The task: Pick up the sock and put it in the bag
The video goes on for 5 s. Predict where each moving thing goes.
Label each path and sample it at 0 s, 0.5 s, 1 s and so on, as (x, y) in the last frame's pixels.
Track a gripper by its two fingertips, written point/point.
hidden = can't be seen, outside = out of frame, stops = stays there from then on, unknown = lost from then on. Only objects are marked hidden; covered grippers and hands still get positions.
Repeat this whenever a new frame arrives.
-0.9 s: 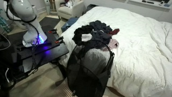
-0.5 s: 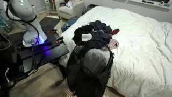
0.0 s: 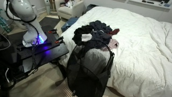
white sock with colorful print: (87, 37) (87, 37) (87, 37) (87, 37) (87, 37) (87, 37) (87, 38) (87, 38) (87, 38) (87, 36) (88, 29)
gripper: (72, 0)/outside (80, 10)/(74, 8) (84, 18)/(78, 16) (85, 25)/(81, 22) (86, 29)/(82, 27) (85, 34)/(81, 31) (87, 36)/(83, 34) (87, 37)/(84, 36) (86, 37)/(85, 37) (86, 35)/(86, 35) (87, 22)/(86, 22)

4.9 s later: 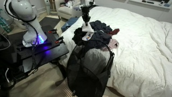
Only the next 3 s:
white sock with colorful print: (88, 32) (88, 22) (90, 21) (92, 21) (89, 39) (86, 61) (83, 80)
gripper: (87, 26)/(86, 26) (87, 15)/(87, 15) (90, 10)/(90, 10) (90, 7)/(90, 7) (86, 11)/(86, 11) (86, 10)/(87, 13) (88, 7)/(88, 11)

